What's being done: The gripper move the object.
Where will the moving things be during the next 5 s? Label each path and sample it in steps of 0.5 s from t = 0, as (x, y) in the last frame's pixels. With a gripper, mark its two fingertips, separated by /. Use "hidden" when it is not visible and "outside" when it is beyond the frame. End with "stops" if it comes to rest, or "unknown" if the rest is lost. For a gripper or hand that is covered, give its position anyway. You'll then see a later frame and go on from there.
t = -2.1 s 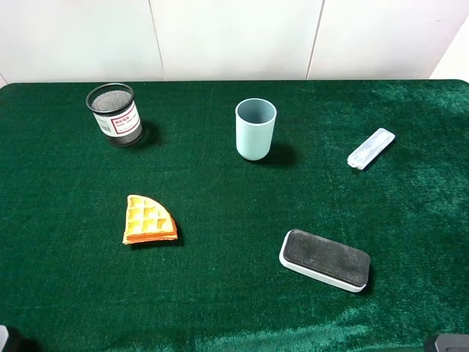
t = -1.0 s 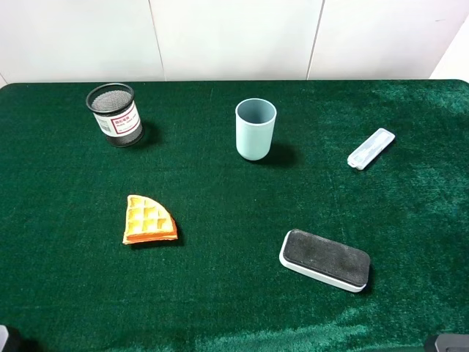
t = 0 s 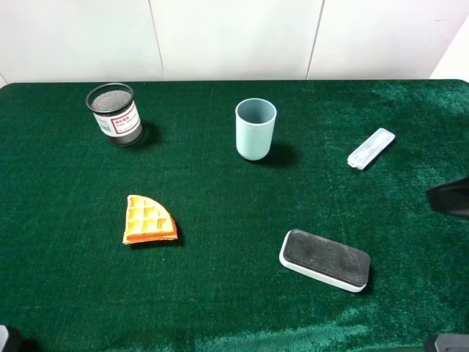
black and white board eraser: (325, 260) (325, 260) (325, 260) (325, 260) (325, 260) (325, 260) (325, 260) (326, 260) (326, 257) (323, 238) (323, 217)
black robot gripper: outside outside outside (333, 281)/(351, 236) (325, 283)/(343, 237) (317, 286)/(334, 238) (317, 282)/(333, 242) (317, 279)/(333, 246) (316, 274)/(333, 244) (311, 255)/(331, 225) (309, 234)/(333, 205)

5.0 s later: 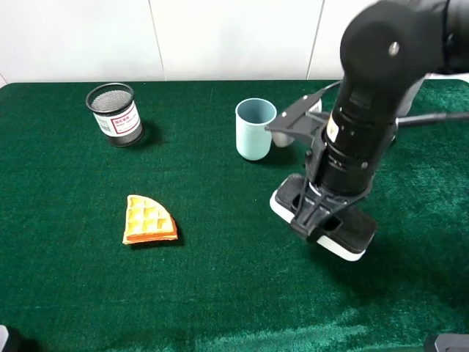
black and white board eraser: (323, 217) (316, 189) (340, 150) (395, 122) (447, 120) (441, 141) (432, 155) (427, 164) (425, 167) (427, 172) (427, 172)
black robot gripper: (309, 234)/(333, 205) (292, 200)/(333, 177) (317, 160)/(363, 146) (368, 127)/(419, 125) (417, 121)/(468, 126) (414, 141)/(462, 149) (408, 153)/(454, 163) (406, 162)/(448, 171) (403, 163)/(446, 174) (397, 160)/(449, 179) (419, 140)/(460, 159)

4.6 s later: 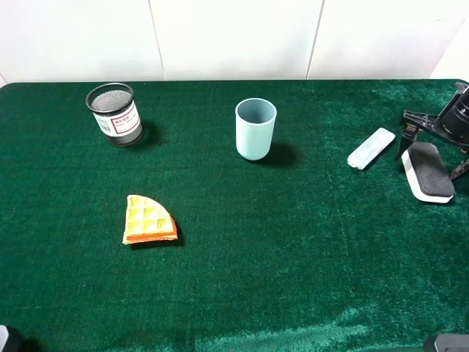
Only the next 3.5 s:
black robot gripper: (396, 160)/(449, 180) (422, 137)/(462, 156) (437, 123)/(468, 142) outside outside outside outside outside

